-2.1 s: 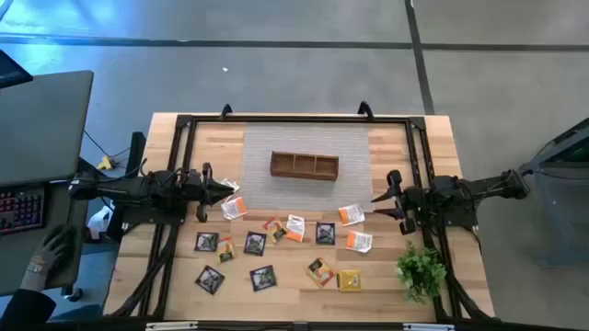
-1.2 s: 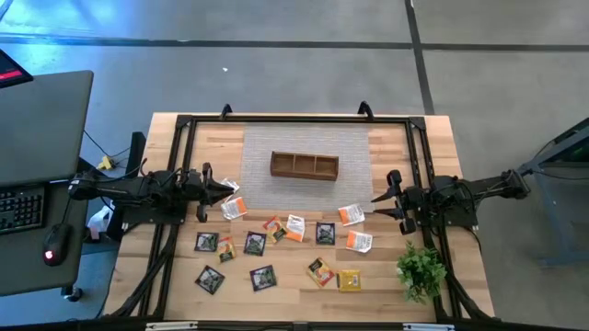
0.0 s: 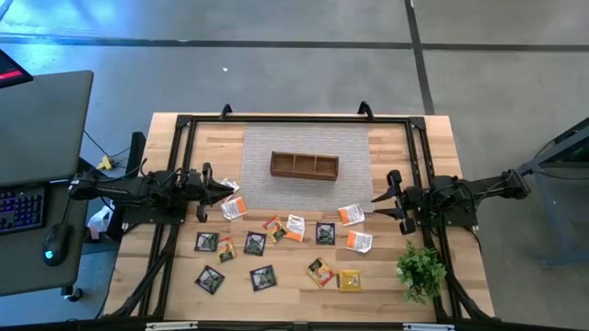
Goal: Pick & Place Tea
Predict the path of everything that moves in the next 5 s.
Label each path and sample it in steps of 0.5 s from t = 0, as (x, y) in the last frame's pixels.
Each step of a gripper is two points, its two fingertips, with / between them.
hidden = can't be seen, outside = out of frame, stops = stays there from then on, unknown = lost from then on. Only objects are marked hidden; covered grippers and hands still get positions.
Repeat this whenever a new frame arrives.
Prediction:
robot's left gripper: (234, 190)/(234, 193) (234, 190)/(234, 193) (234, 190)/(234, 193) (234, 190)/(234, 193) (232, 184)/(232, 187) (228, 168)/(228, 171) (225, 159)/(228, 165) (223, 176)/(228, 181) (225, 169)/(230, 174) (226, 176)/(231, 182) (232, 182)/(234, 185)
robot's right gripper: (373, 211)/(371, 203) (373, 211)/(371, 202) (373, 211)/(371, 202) (374, 210)/(372, 201) (379, 201)/(377, 193) (378, 196)/(377, 187) (383, 191)/(381, 183) (379, 183)/(379, 175) (366, 165)/(369, 157) (329, 178)/(332, 170) (325, 181)/(327, 174)

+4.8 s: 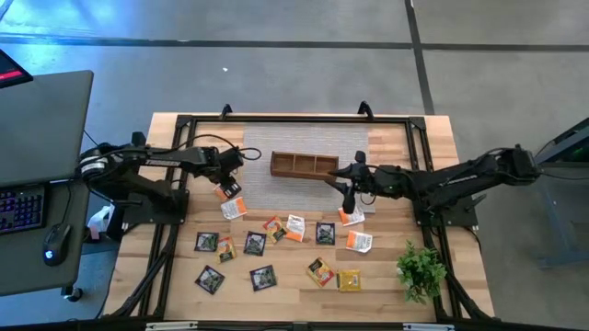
white and orange tea packet: (225, 189) (230, 183) (241, 178) (280, 156) (289, 151) (284, 149) stops
robot's left gripper: (225, 177)/(231, 183) (233, 183)/(233, 183) (250, 173)/(250, 173) (282, 149)/(282, 149) (287, 146)/(289, 146) (279, 149)/(282, 150) (278, 148)/(282, 150) (278, 152)/(281, 153) (255, 139)/(257, 140) (246, 133)/(248, 134) (242, 133)/(244, 134)
robot's right gripper: (325, 181)/(327, 174) (325, 172)/(327, 165) (325, 166)/(327, 159) (325, 166)/(327, 158) (325, 167)/(327, 160) (324, 169)/(326, 161) (324, 169)/(326, 161) (324, 171)/(326, 164) (305, 157)/(307, 149) (282, 134)/(285, 128) (280, 145)/(282, 139)

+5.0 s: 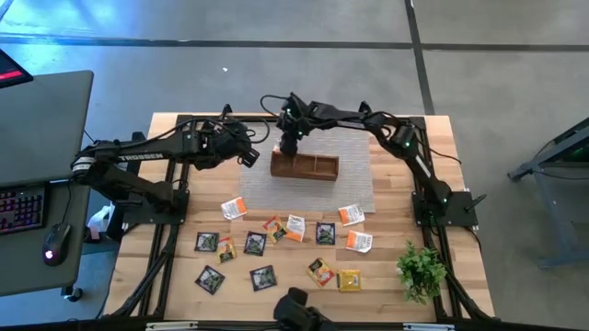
robot's right gripper: (280, 145)/(282, 139) (284, 148)/(287, 143) (286, 148)/(286, 146) (288, 139)/(288, 139) (287, 151)/(285, 145) (289, 160)/(285, 150) (286, 150)/(286, 147) (285, 141)/(284, 132) (278, 147)/(279, 137) (277, 144)/(279, 135) (275, 141)/(277, 133)

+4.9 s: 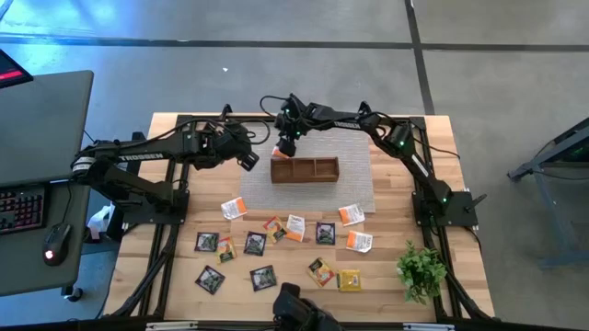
robot's left gripper: (243, 138)/(245, 139) (243, 139)/(245, 140) (244, 139)/(246, 141) (244, 140)/(246, 142) (275, 136)/(276, 136) (283, 141)/(288, 145) (278, 139)/(284, 143) (273, 140)/(280, 144) (270, 140)/(270, 140) (268, 134)/(268, 134) (281, 150)/(281, 150)
robot's right gripper: (276, 144)/(278, 135) (287, 127)/(287, 127) (288, 132)/(288, 132) (286, 119)/(286, 119) (328, 140)/(328, 140) (335, 174)/(335, 174) stops

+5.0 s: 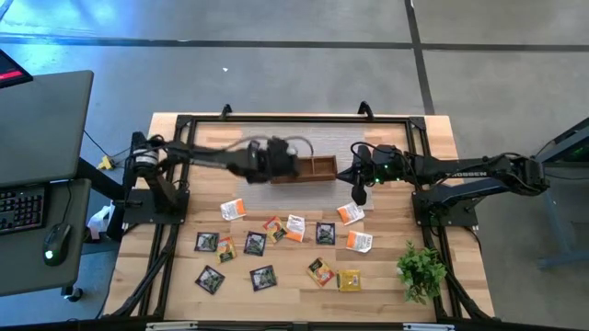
white and orange tea packet: (233, 210) (233, 210) (233, 210) (233, 210) (233, 210) hidden hidden (237, 207) (245, 201) (252, 196) (262, 186)
robot's left gripper: (281, 150)/(281, 150) (279, 159)/(279, 159) (274, 161)/(277, 162) (272, 155)/(277, 157) (236, 184)/(240, 186) (215, 212)/(220, 214) (219, 211)/(224, 212) (221, 213)/(226, 213) (221, 213)/(221, 213) (239, 196)/(239, 196) (273, 145)/(273, 145)
robot's right gripper: (335, 176)/(335, 176) (335, 181)/(335, 181) (335, 181)/(335, 181) (334, 181)/(334, 181) (333, 185)/(333, 185) (329, 189)/(329, 189) stops

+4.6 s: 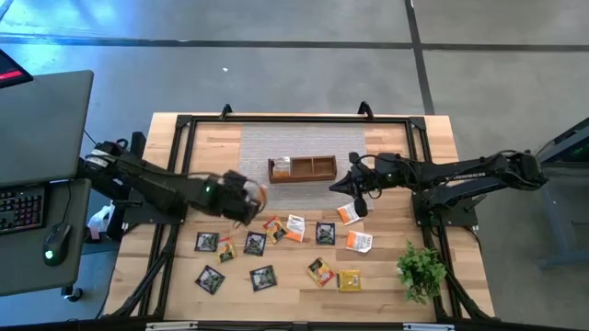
white and orange tea packet: (254, 195) (264, 184) (275, 173) (281, 166) stops
robot's left gripper: (246, 187)/(246, 187) (272, 146)/(272, 146) (275, 156)/(275, 156) (277, 158)/(276, 161) (283, 157)/(284, 164) (259, 163)/(259, 163) (257, 168)/(257, 168) stops
robot's right gripper: (329, 188)/(329, 188) (328, 186)/(328, 186) (328, 186)/(328, 186) (328, 187)/(328, 187) (328, 188)/(328, 184) (320, 182)/(320, 182) (295, 167)/(295, 167) (285, 168)/(285, 168) (283, 168)/(283, 168) (286, 164)/(286, 164) (287, 171)/(287, 171)

